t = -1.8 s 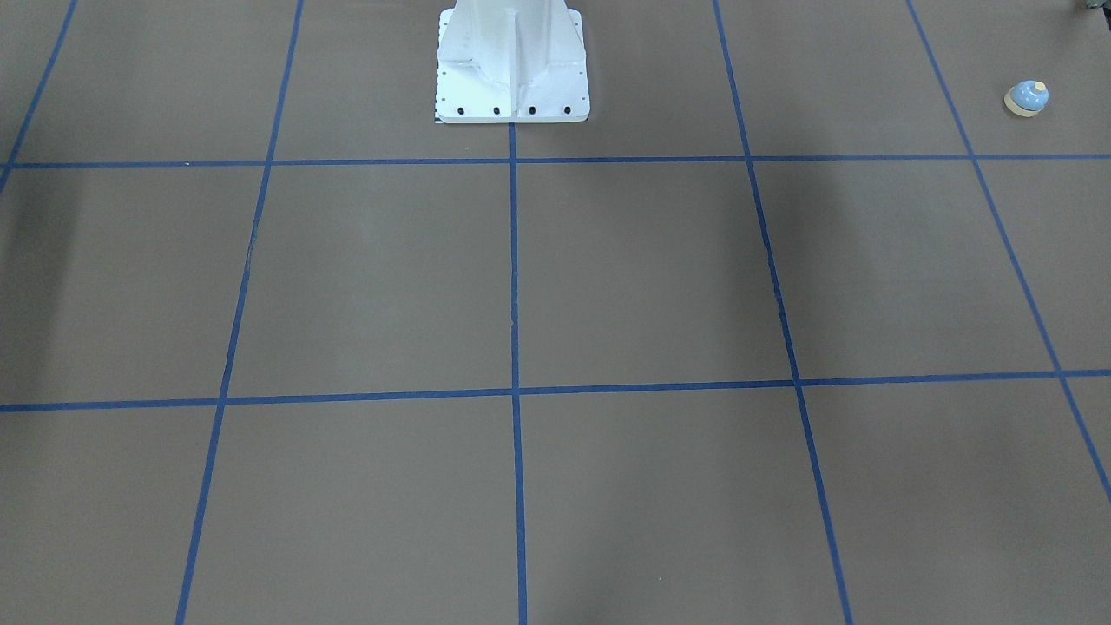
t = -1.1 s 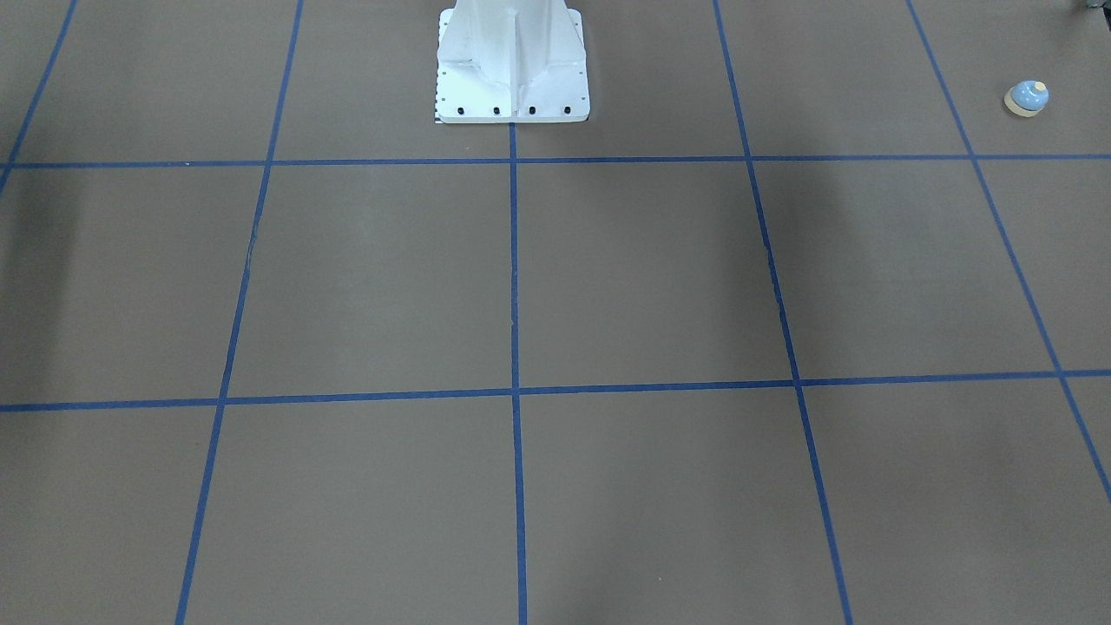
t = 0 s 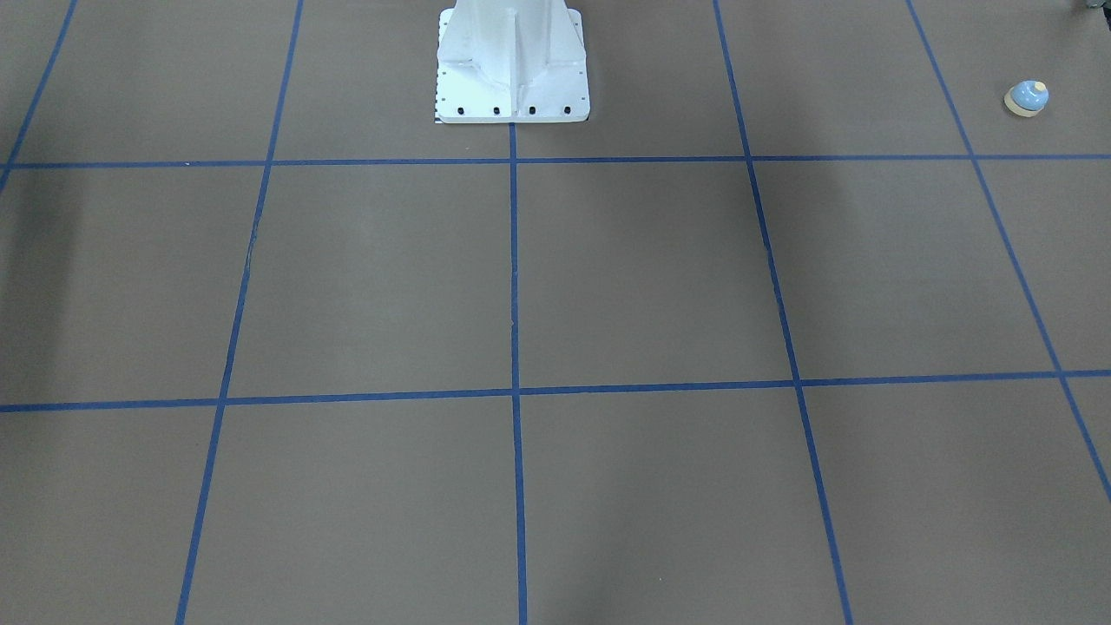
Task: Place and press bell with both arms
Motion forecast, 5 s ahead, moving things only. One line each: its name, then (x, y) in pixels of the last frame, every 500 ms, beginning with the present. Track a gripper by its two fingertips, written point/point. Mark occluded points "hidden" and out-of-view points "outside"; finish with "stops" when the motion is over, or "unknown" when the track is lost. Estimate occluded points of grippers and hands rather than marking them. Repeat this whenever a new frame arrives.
robot's left gripper: outside outside (1029, 54)/(983, 103) (987, 49)/(963, 106) (1020, 21)/(1018, 77) (1025, 60)/(1039, 106) (1014, 76)/(1030, 117) (998, 69)/(1012, 109) (1024, 70)/(1038, 110) stops

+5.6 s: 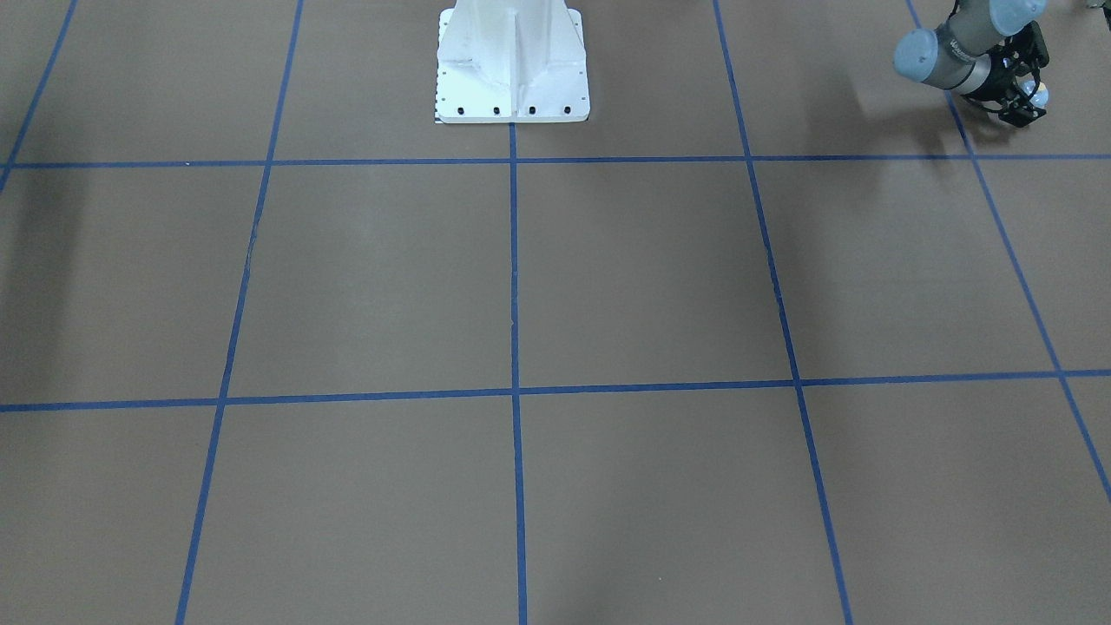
small blue bell: (1026, 99) (1027, 98) (1027, 96) (1034, 90) (1047, 71) (1020, 51) (994, 32) (944, 61) (867, 150) (790, 238) (702, 304)
robot's left gripper: (1028, 78)/(1040, 117) (1032, 79)/(1043, 116) (1033, 82)/(1042, 112) (1038, 82)/(1046, 108) (1063, 58)/(1072, 86) (1046, 20)/(1054, 50) (1002, 4)/(1006, 36) (953, 62)/(952, 97) (946, 158)/(933, 195) (873, 239)/(841, 270) (701, 327)/(657, 337)

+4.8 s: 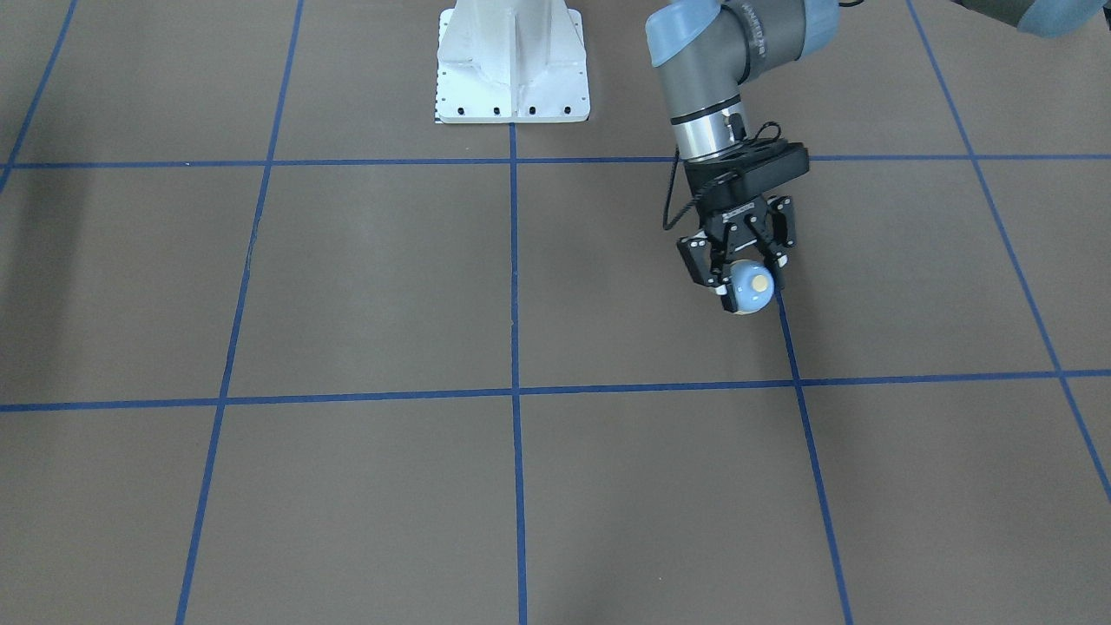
small blue bell: (748, 286) (646, 325) (544, 363) (522, 372) (516, 375) (513, 372) (510, 368) stops
robot's left gripper: (776, 291)/(736, 311) (616, 359)/(569, 360) (551, 383)/(504, 378) (541, 397)/(497, 392) (526, 386)/(483, 380) (523, 384)/(480, 377) (523, 383)/(481, 376) (529, 382)/(478, 374) (529, 383)/(464, 372) (591, 435)/(520, 425) (759, 487)/(683, 471)

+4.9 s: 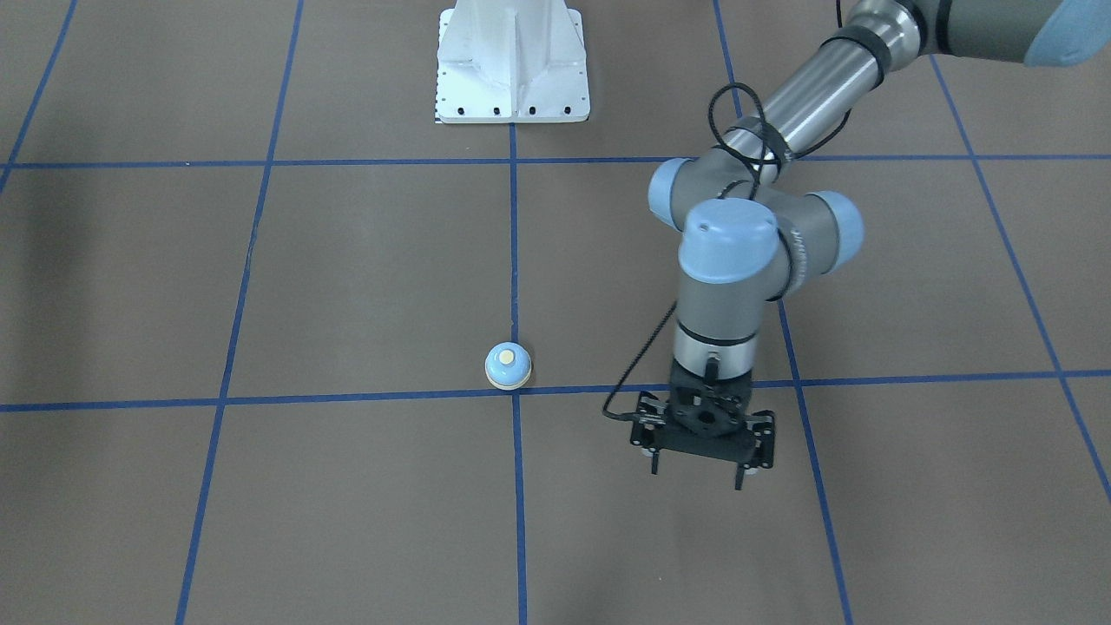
robot's left gripper: (727, 483)/(651, 468) (891, 492)/(811, 472) (1047, 473)/(958, 455) (1109, 421)/(1023, 407) outside/(1027, 384) stops
robot's right gripper: outside (59, 321)/outside (255, 324)/(174, 323) (411, 352)/(340, 341) (490, 367)/(441, 356) (502, 353)/(502, 353) (499, 356)/(499, 356) stops

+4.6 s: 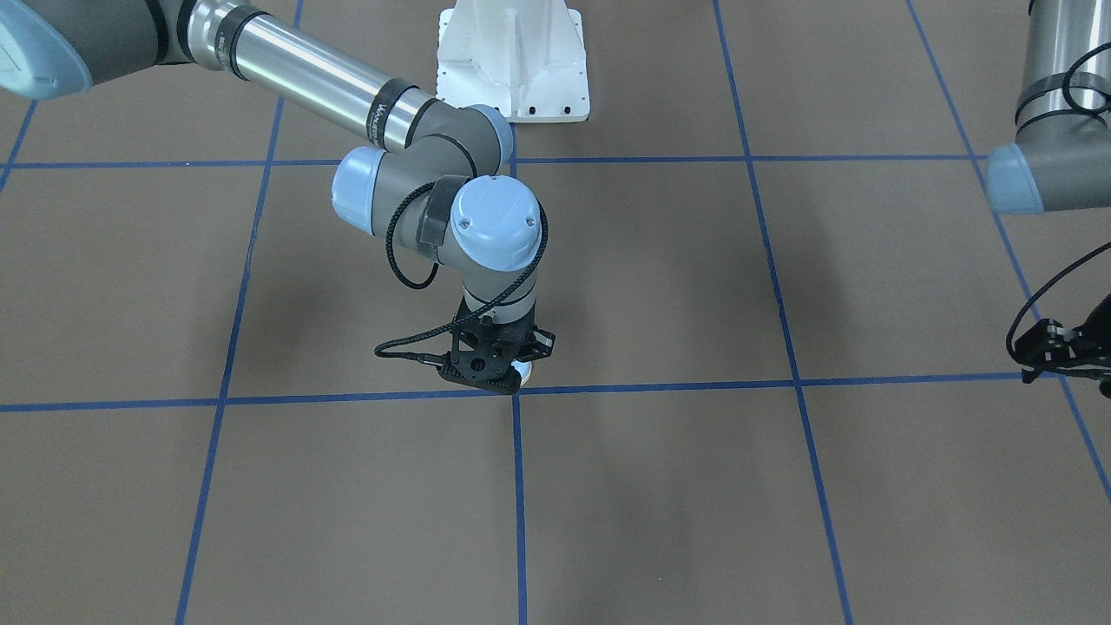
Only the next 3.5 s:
robot's left gripper: outside/(1029, 379) outside/(1036, 376) outside outside outside outside outside outside
robot's right gripper: (497, 362)/(497, 362) (492, 364)/(483, 362) (301, 338)/(234, 333) (17, 295)/outside outside outside outside outside

